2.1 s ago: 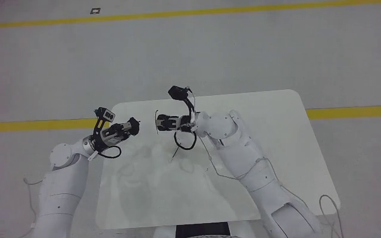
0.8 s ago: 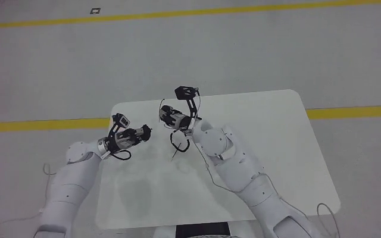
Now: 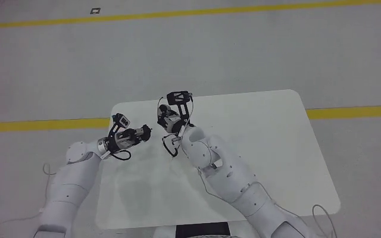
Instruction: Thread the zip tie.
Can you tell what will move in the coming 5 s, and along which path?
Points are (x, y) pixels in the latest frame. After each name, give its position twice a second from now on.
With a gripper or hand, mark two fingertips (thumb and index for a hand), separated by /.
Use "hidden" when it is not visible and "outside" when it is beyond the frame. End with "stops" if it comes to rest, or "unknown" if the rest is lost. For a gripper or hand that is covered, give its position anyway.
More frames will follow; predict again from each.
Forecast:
black zip tie: (158, 108) (155, 111) (154, 112) (153, 113) (153, 114) (151, 115) (152, 114) (153, 116) (153, 118) stops
robot's right gripper: (157, 110)/(158, 110) (154, 113)/(155, 113) (153, 114)/(154, 114) (153, 115)/(153, 115) (153, 116)/(154, 116) (150, 117)/(151, 117) (151, 117)/(151, 117) (154, 118)/(155, 118) (152, 120)/(153, 120) stops

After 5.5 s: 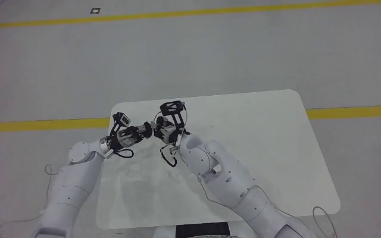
black zip tie: (154, 121) (154, 121) (150, 119) (145, 115) stops
small black zip tie head: (153, 126) (153, 126) (150, 124) (145, 121) stops
robot's left gripper: (152, 126)/(152, 126) (152, 126)/(152, 126) (150, 125)/(150, 125) (143, 122)/(143, 121) stops
robot's right gripper: (152, 123)/(155, 122) (145, 128)/(173, 122) (151, 126)/(174, 124) (160, 121)/(165, 129) (162, 118)/(161, 132) (166, 111)/(153, 136) (168, 107)/(154, 134) (159, 112)/(150, 129) (151, 118)/(147, 126) (148, 118)/(146, 124) (148, 119)/(148, 119)

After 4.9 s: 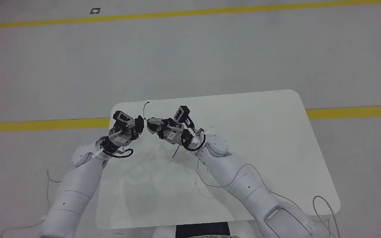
black zip tie: (144, 113) (146, 116) (148, 118) (151, 118) (154, 118) (156, 118) stops
robot's right gripper: (148, 119)/(148, 120) (151, 118)/(151, 119) (155, 117)/(155, 117) (159, 117)/(159, 117) (162, 117)/(162, 117) (165, 116)/(165, 116) (166, 116)/(166, 117) (167, 116)/(167, 117) (169, 116)/(169, 116) (174, 114)/(173, 114) (186, 103)/(174, 122)

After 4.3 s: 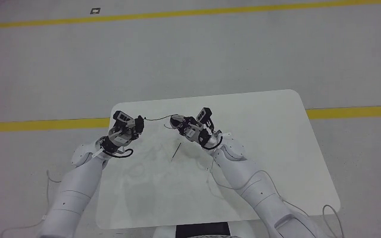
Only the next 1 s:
black zip tie: (158, 119) (158, 119) (165, 125)
small black zip tie head: (144, 118) (144, 118) (151, 124)
robot's left gripper: (144, 120)/(144, 120) (144, 120)/(144, 120) (151, 125)/(151, 125)
robot's right gripper: (171, 115)/(171, 115) (178, 108)/(171, 120) (201, 97)/(188, 117)

